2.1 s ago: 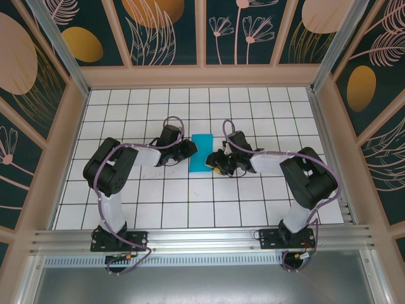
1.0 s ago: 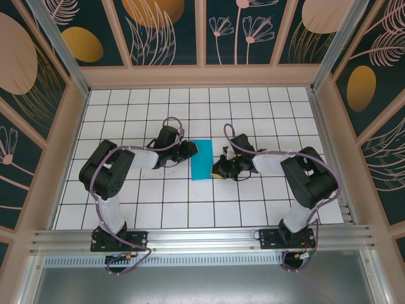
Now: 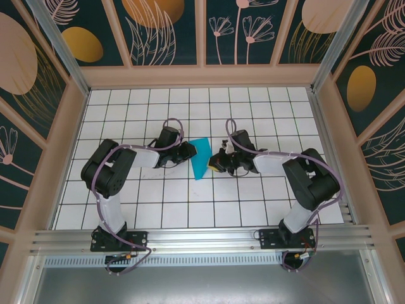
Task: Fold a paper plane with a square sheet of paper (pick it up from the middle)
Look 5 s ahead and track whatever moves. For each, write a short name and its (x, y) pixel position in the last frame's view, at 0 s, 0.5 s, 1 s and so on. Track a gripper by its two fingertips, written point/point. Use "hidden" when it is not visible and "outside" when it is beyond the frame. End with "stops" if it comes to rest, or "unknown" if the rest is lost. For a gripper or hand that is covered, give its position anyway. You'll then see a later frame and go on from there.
robot's left gripper: (193, 154)/(196, 152) (192, 150)/(195, 148) (192, 151)/(194, 150) (192, 151)/(194, 150) (192, 151)/(194, 150) (192, 151)/(194, 150) (193, 151)/(194, 150) (193, 151)/(194, 150) (192, 151)/(195, 150) (182, 146)/(185, 145) (191, 152)/(191, 151)
robot's right gripper: (208, 165)/(208, 166) (202, 162)/(203, 162) (201, 161)/(201, 161) (199, 161)/(200, 161) (198, 161)/(198, 161) (197, 160)/(197, 160) (197, 161)/(198, 161) (197, 161)/(198, 162) (196, 161)/(198, 162) (194, 160)/(198, 162) (198, 161)/(198, 161)

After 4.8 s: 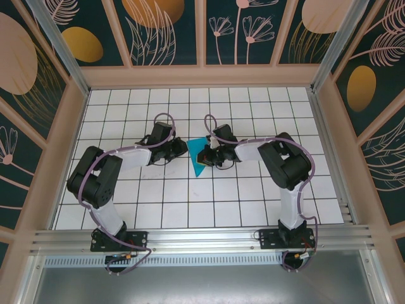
robot's left gripper: (185, 149)/(187, 148) (195, 155)/(195, 155) (194, 160)/(194, 160) (194, 160)/(194, 160) (194, 160)/(194, 160) (193, 160)/(193, 160) (193, 160)/(193, 160) (193, 160)/(193, 160) (193, 160)/(193, 160) (193, 160)/(193, 160) (192, 157)/(193, 156)
robot's right gripper: (197, 161)/(198, 162) (198, 161)/(198, 161) (198, 161)/(198, 161) (199, 162)/(199, 162) (198, 169)/(198, 169) (197, 172)/(198, 173) (198, 175)/(198, 175) (197, 175)/(197, 175) (205, 161)/(205, 162) stops

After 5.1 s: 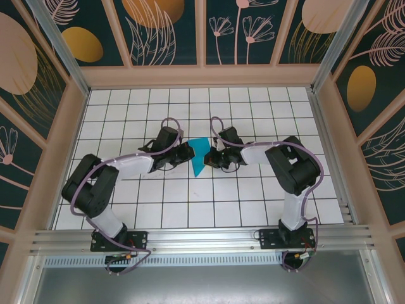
robot's left gripper: (193, 154)/(193, 154) (198, 166)/(199, 166) (197, 170)/(197, 170) stops
robot's right gripper: (204, 163)/(205, 163) (204, 163)/(204, 163) (204, 162)/(204, 162) (202, 158)/(202, 158) (203, 158)/(204, 158) (207, 148)/(207, 148) (201, 160)/(202, 160) (200, 164)/(200, 164) (205, 158)/(205, 158) (204, 152)/(205, 152) (203, 159)/(204, 159)

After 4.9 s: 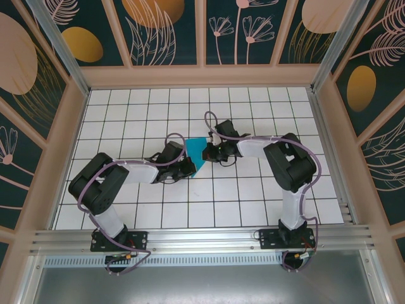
robot's left gripper: (194, 170)/(194, 170) (199, 163)/(199, 163) (199, 167)/(199, 167) (195, 174)/(195, 174) (193, 177)/(193, 177) (195, 164)/(195, 164) (194, 160)/(194, 160) (190, 161)/(191, 161) (190, 161)/(191, 161) (190, 161)/(191, 161) (191, 156)/(192, 156)
robot's right gripper: (203, 158)/(203, 158) (204, 159)/(204, 159) (204, 159)/(204, 159) (204, 159)/(204, 160) (204, 159)/(205, 160) (204, 158)/(204, 158) (208, 148)/(214, 150) (208, 150)/(214, 153) (205, 153)/(210, 155) (202, 154)/(206, 156) (202, 155)/(202, 155)

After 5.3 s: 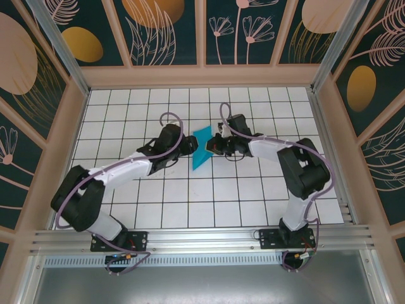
blue paper sheet: (202, 146) (211, 143) (211, 147) (210, 147) (210, 147) (208, 149) (208, 150) (207, 151) stops
robot's left gripper: (186, 144)/(195, 142) (188, 147)/(197, 148) (194, 153)/(203, 159) (198, 156)/(204, 161) (201, 155)/(203, 157) (202, 156)/(202, 156) (201, 159)/(201, 159) (200, 157)/(201, 157) (199, 157)/(199, 157) (197, 159)/(198, 159) (194, 160)/(197, 158)
robot's right gripper: (206, 148)/(206, 148) (211, 141)/(211, 142) (211, 149)/(212, 150) (210, 148)/(210, 149) (208, 148)/(209, 150) (210, 143)/(216, 148) (209, 146)/(217, 150) (209, 143)/(216, 148) (205, 147)/(211, 150) stops

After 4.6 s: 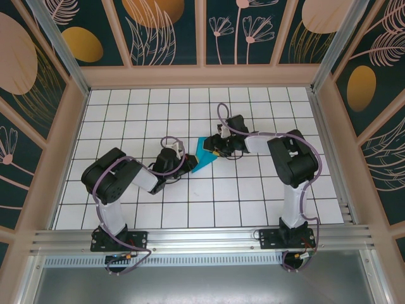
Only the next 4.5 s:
robot's right gripper: (203, 148)/(210, 151) (203, 149)/(211, 152) (204, 149)/(211, 152) (204, 149)/(211, 152) (204, 149)/(211, 152) (204, 150)/(211, 153) (205, 151)/(211, 153) (205, 151)/(212, 154) (205, 150)/(211, 152) (207, 141)/(214, 143)

